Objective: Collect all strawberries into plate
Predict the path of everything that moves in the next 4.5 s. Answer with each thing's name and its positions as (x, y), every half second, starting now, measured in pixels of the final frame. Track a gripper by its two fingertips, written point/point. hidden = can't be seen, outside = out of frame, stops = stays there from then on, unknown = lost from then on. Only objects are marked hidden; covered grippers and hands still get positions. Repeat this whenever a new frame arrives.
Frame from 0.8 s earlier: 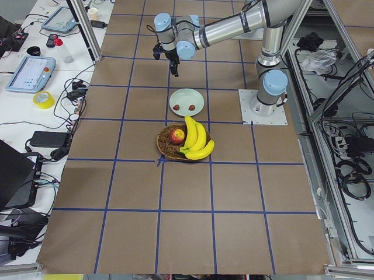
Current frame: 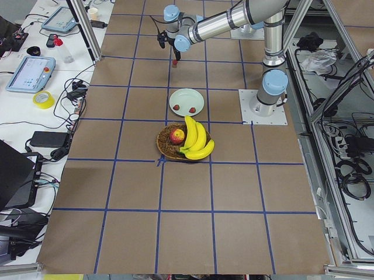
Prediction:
red strawberry: (175, 62) (175, 62) (173, 62) (172, 62) (172, 67) (176, 82) (178, 95) (180, 104) stops
robot's left gripper: (178, 61)/(175, 50) (177, 65)/(174, 55) (176, 65)/(174, 60) (174, 63)/(173, 60) (172, 67)/(173, 63) (176, 86)/(176, 82) (180, 95)/(180, 89) (173, 92)/(173, 81) (166, 64)/(167, 53) (172, 47)/(174, 36)

